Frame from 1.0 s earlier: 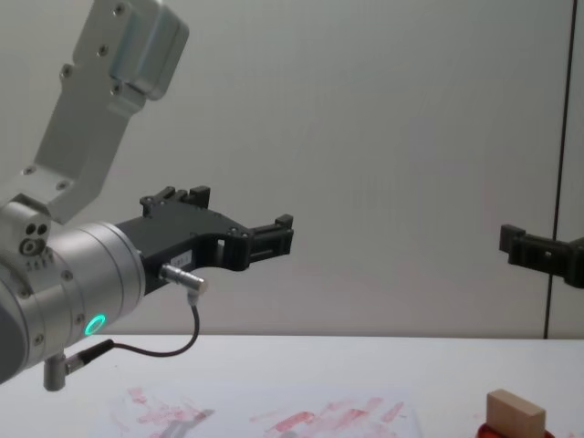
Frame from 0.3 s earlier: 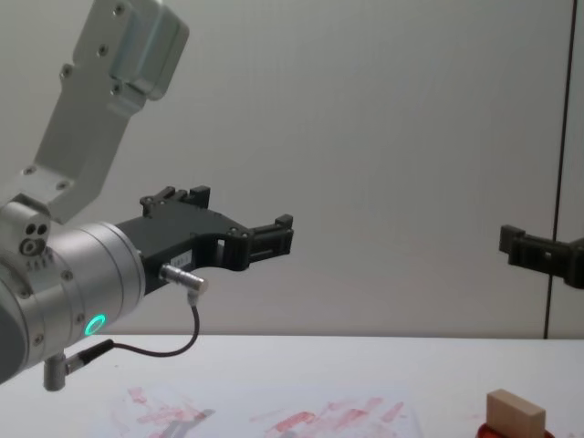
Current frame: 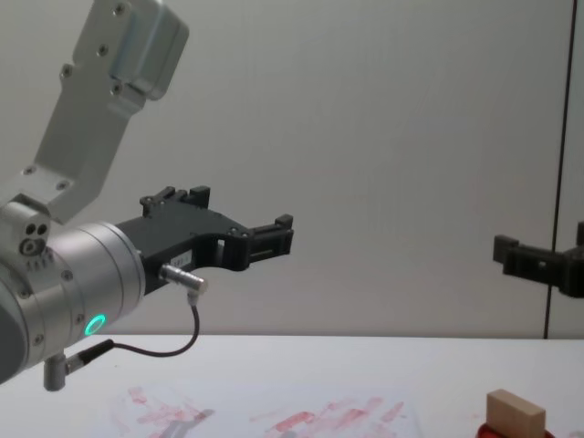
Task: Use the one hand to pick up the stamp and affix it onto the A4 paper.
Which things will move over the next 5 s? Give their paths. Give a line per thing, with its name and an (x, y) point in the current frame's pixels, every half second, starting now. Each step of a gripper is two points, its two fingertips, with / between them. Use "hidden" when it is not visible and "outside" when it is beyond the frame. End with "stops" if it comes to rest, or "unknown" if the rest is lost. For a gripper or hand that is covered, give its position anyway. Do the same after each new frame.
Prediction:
wooden block stamp: (516, 417) (516, 417) (516, 417) (516, 417) (516, 417) (507, 409) (486, 388) (454, 377) (422, 415) (418, 436) hidden
right gripper: (500, 248)/(582, 234) (486, 297)/(565, 279) (481, 354)/(556, 331) (487, 379)/(548, 359) (493, 405)/(540, 387) (489, 410)/(525, 395) (472, 385)/(500, 374) (443, 372)/(465, 362) (411, 413)/(433, 400) (407, 436)/(428, 436) outside

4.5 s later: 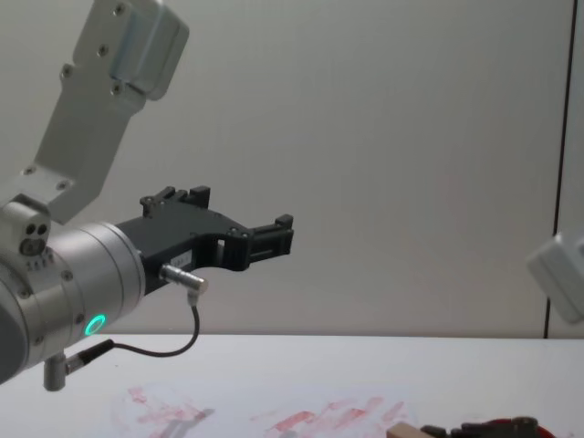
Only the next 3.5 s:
wooden block stamp: (418, 436) hidden hidden (438, 392) (483, 366) (496, 386) (510, 406) (518, 418)
right gripper: (407, 436)/(428, 436) outside outside (426, 391)/(449, 379) (472, 360)/(495, 350) (485, 381)/(508, 371) (498, 403)/(521, 392) (506, 415)/(528, 404)

